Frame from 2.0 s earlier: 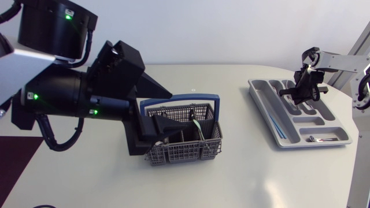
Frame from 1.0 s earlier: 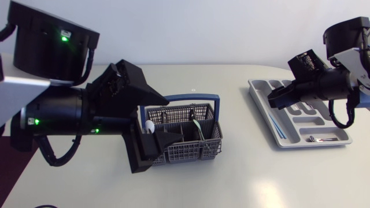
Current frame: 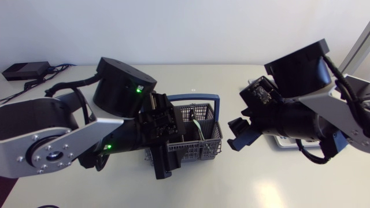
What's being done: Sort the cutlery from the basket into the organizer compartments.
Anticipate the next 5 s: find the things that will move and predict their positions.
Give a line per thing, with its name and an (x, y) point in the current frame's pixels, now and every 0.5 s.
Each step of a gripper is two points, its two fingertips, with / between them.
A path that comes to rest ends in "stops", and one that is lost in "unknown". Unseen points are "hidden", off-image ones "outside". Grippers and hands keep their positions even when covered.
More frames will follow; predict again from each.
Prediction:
green plastic spoon: (199, 131) (199, 131) hidden hidden hidden hidden hidden (214, 127) (215, 135) (210, 126) (210, 125)
robot's left gripper: (180, 119)/(187, 153) (173, 123)/(179, 156) (159, 125)/(166, 158) (156, 126)/(163, 160) (155, 127)/(162, 160) (154, 126)/(162, 160) (157, 128)/(164, 163) (174, 127)/(182, 163) (195, 137)/(200, 176) (202, 148)/(203, 171) (201, 156)/(202, 159)
robot's right gripper: (229, 126)/(243, 115) (213, 133)/(227, 120) (195, 139)/(207, 124) (193, 134)/(203, 123) (197, 128)/(202, 123) (200, 118)/(200, 118) (208, 109)/(208, 108) (215, 114)/(215, 113) (216, 117)/(216, 117) (211, 108)/(211, 108) (212, 104)/(212, 104)

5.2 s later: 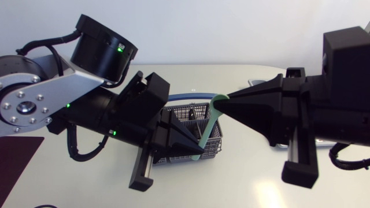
green plastic spoon: (210, 125) (209, 99) (209, 73) (207, 58) (205, 60) (204, 60) (225, 69) (272, 89) (304, 111) (320, 126) (326, 127)
robot's left gripper: (202, 157)/(202, 157) (196, 120)/(196, 121) (199, 93)/(199, 94) (201, 90)/(201, 91) (201, 92)/(201, 92) (202, 90)/(202, 91) (184, 77)/(185, 78) (145, 74)/(165, 102) (142, 88)/(160, 116) (141, 92)/(158, 121) (143, 94)/(159, 123)
robot's right gripper: (212, 105)/(213, 103) (223, 88)/(237, 74) (199, 77)/(218, 64) (190, 71)/(211, 59) (196, 63)/(205, 58) (197, 61)/(199, 60) (209, 70)/(210, 69) (269, 91)/(270, 90) (297, 115)/(298, 114) (319, 126)/(319, 125) (323, 127)/(323, 127)

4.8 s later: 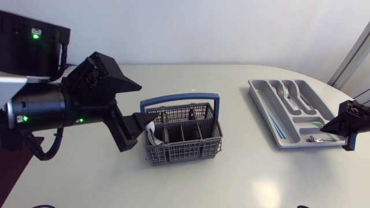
green plastic spoon: (325, 130) (326, 129) (322, 135) (319, 136) hidden hidden hidden hidden hidden hidden hidden
robot's left gripper: (142, 93)/(159, 122) (142, 94)/(158, 124) (142, 95)/(159, 125) (143, 98)/(159, 128) (142, 113)/(155, 144) (131, 120)/(141, 153) (133, 131)/(142, 163) (135, 133)/(144, 164) stops
robot's right gripper: (319, 131)/(319, 131) (320, 135)/(320, 135) (321, 137)/(323, 130) (319, 138)/(326, 119) (282, 136)/(291, 114) (243, 146)/(254, 121) (199, 155)/(210, 128) (166, 155)/(177, 128) (158, 147)/(166, 129) (157, 146)/(163, 132) (155, 142)/(159, 133)

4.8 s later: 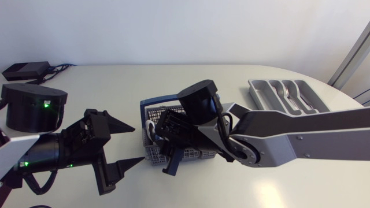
large metal spoon: (155, 138) (155, 135) (154, 131) (167, 116) (212, 84) (283, 73) (302, 87) (297, 93) (288, 94) stops
robot's left gripper: (135, 134)/(144, 164) (135, 134)/(144, 164) (135, 137)/(144, 167) (136, 134)/(145, 164) (136, 135)/(146, 165) (138, 133)/(148, 162) (138, 132)/(148, 162) (138, 134)/(148, 163) (139, 132)/(149, 162) (143, 133)/(153, 164) (142, 133)/(152, 164)
robot's right gripper: (156, 143)/(160, 131) (157, 141)/(158, 138) (157, 137)/(157, 137) (160, 122)/(160, 122) (203, 94)/(203, 94) (275, 78)/(275, 78) (298, 85)/(298, 85) (294, 84)/(294, 84) (286, 85)/(286, 85) (288, 88)/(288, 88) (285, 93)/(285, 93)

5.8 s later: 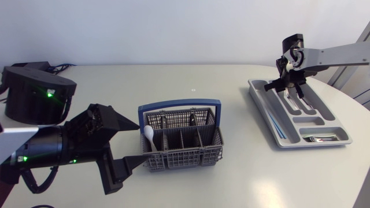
robot's left gripper: (139, 132)/(150, 163) (128, 126)/(141, 155) (126, 125)/(139, 151) (133, 131)/(143, 154) (134, 126)/(143, 151) (131, 137)/(138, 162) (132, 137)/(140, 162) (134, 138)/(142, 162) stops
robot's right gripper: (282, 90)/(290, 87) (251, 91)/(263, 84) (230, 107)/(243, 96) (213, 121)/(225, 109) (186, 131)/(197, 118) (161, 138)/(172, 125) (155, 142)/(165, 130) (151, 141)/(161, 130) (144, 140)/(154, 129) (142, 138)/(150, 130) (142, 140)/(143, 138)

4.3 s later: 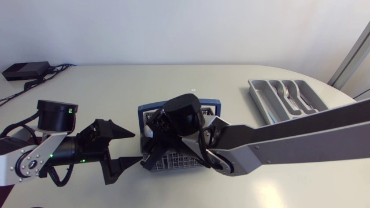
white plastic spoon: (151, 138) (149, 140) (147, 142) (154, 127) (204, 103) (274, 109) (314, 118) (327, 125) (325, 134) hidden hidden
robot's left gripper: (135, 139)/(143, 163) (135, 140)/(143, 164) (135, 140)/(143, 164) (132, 141)/(140, 166) (128, 140)/(136, 167) (126, 138)/(134, 164) (126, 137)/(135, 164) (127, 136)/(136, 164) (128, 137)/(137, 165) (123, 135)/(133, 162) (123, 136)/(131, 154)
robot's right gripper: (142, 139)/(152, 128) (143, 140)/(146, 137) (142, 141)/(142, 141) (141, 131)/(141, 131) (196, 94)/(196, 94) (281, 107)/(281, 107) (310, 115)/(310, 115) (323, 124)/(323, 124) (324, 130)/(325, 129) (326, 128)/(338, 120) (266, 129)/(273, 121)

